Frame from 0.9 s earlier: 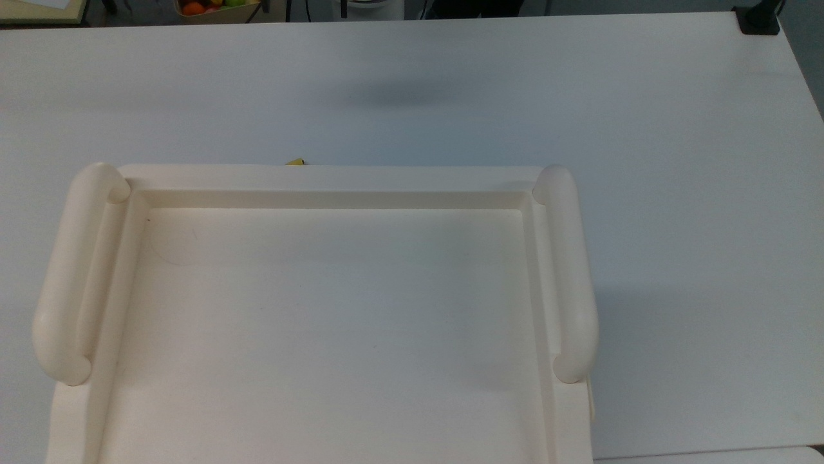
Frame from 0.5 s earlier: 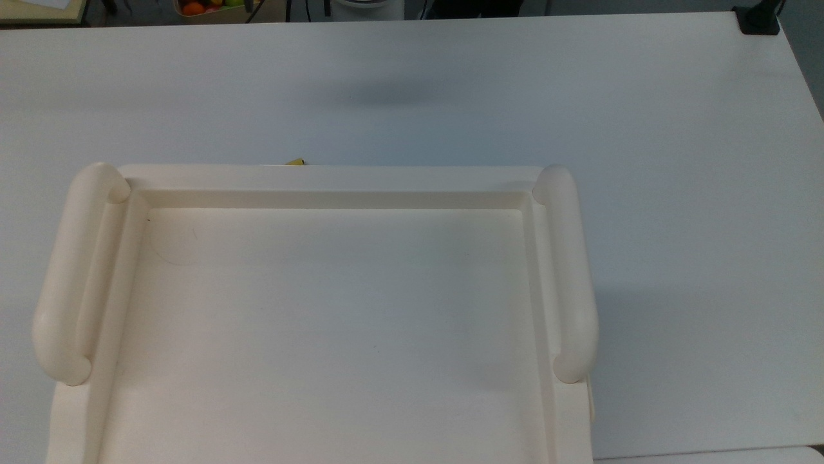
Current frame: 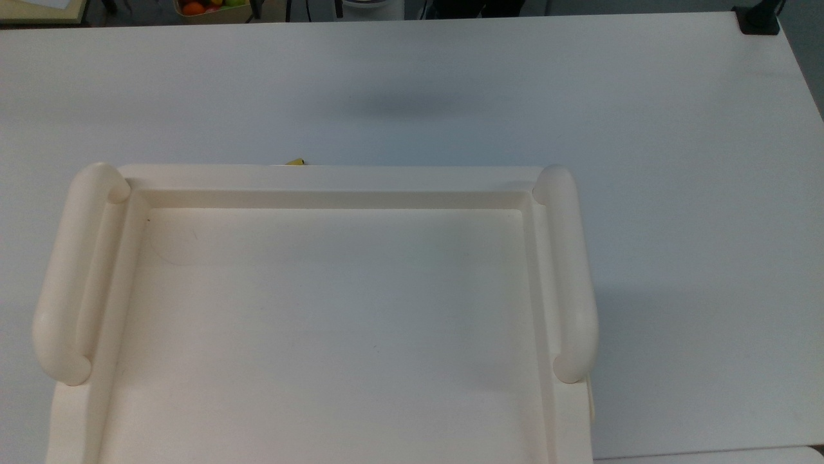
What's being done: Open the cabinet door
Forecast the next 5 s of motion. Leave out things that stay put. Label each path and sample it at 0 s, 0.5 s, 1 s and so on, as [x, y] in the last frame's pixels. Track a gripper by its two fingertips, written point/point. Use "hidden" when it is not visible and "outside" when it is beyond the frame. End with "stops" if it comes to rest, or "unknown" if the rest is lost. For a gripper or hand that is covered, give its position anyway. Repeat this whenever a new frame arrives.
gripper: [266, 18]/[339, 17] [321, 108]/[403, 105] [374, 172]/[461, 165] [408, 200]/[490, 193] [437, 212]/[496, 211] [449, 218]/[490, 218] [453, 219]/[491, 219] [455, 222]/[486, 222] [461, 229]/[476, 229] [461, 228]/[475, 228] [458, 210]/[472, 210]

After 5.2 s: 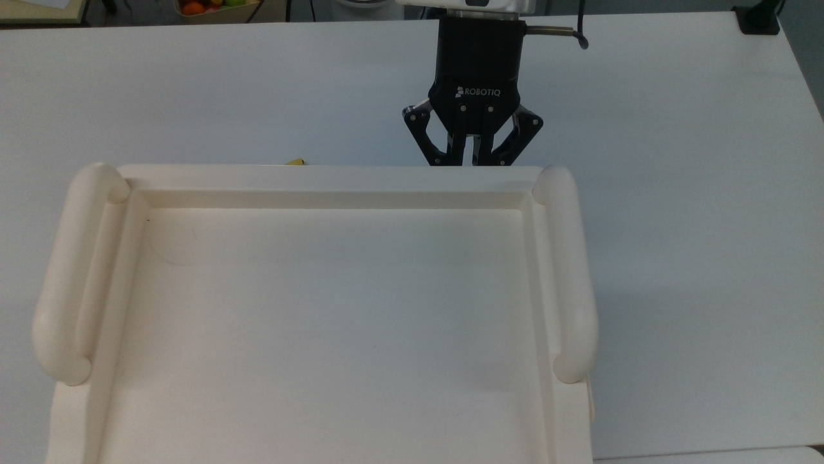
white cabinet door: hidden [347, 203] [344, 193] [342, 187] [341, 184] [339, 181] [333, 174] [308, 153] [288, 141] [268, 133] [234, 127]
gripper: [457, 208]/[472, 209] [434, 186]/[468, 188] [412, 132]/[471, 138] [398, 63]/[484, 71] [428, 85]/[528, 84] [441, 131]/[538, 128] [429, 129]/[522, 129] [402, 85]/[491, 91] [381, 67]/[461, 77] [352, 62]/[428, 68] [309, 69]/[383, 77]

